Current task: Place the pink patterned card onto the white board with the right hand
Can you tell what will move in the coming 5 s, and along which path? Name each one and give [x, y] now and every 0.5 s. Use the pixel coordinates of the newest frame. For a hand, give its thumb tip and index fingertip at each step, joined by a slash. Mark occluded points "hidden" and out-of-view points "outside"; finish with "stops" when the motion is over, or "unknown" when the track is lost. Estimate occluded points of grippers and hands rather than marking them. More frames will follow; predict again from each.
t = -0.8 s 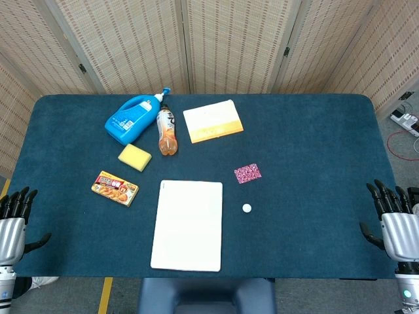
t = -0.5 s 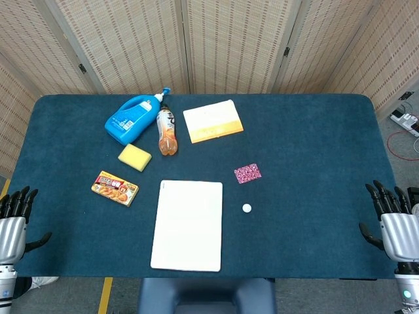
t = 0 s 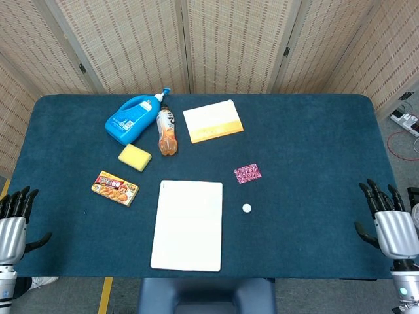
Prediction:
pink patterned card: [247, 173] [247, 173] [247, 173] [247, 173] [247, 173] [247, 173] [247, 173] [248, 172] [248, 173] [233, 183] [208, 204]
left robot hand: [51, 233]/[38, 190] [50, 235]/[35, 191] [43, 239]/[27, 195] [41, 240]/[25, 196] [39, 241]/[23, 198] [39, 241]/[22, 198] [39, 241]/[23, 198] [40, 241]/[24, 197] [41, 241]/[24, 197] [40, 241]/[23, 198] [36, 243]/[19, 199]
right robot hand: [355, 222]/[359, 184] [319, 205]/[312, 169] [275, 181]/[264, 158] [262, 179]/[253, 160] [251, 178]/[242, 161] [249, 178]/[240, 161] [249, 176]/[241, 163] [249, 175]/[242, 162] [249, 176]/[241, 163] [236, 186]/[226, 172] [211, 207]/[198, 192]

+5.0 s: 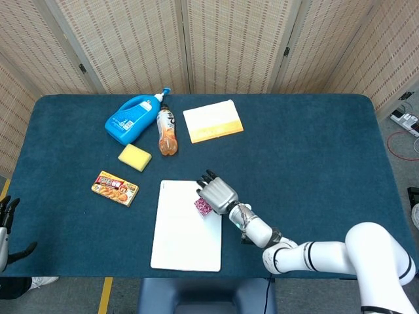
small white round magnet: [247, 208] [247, 208] [247, 208] [247, 208] [247, 208] [247, 208] [246, 208] [230, 208] [206, 209] stops
left robot hand: [36, 243]/[19, 199] [35, 244]/[18, 200] [42, 242]/[26, 198] [43, 242]/[28, 198] [43, 243]/[28, 198] [44, 242]/[29, 198] [43, 242]/[29, 198] [43, 242]/[29, 198] [41, 245]/[25, 200] [40, 245]/[24, 200] [43, 241]/[27, 197]
right robot hand: [211, 207]/[198, 192] [206, 207]/[188, 186] [247, 210]/[234, 192] [248, 211]/[238, 200] [248, 211]/[238, 199] [248, 210]/[237, 198] [247, 210]/[237, 198] [232, 211]/[220, 197] [208, 211]/[195, 198] [206, 210]/[191, 194] [229, 194]/[213, 173]

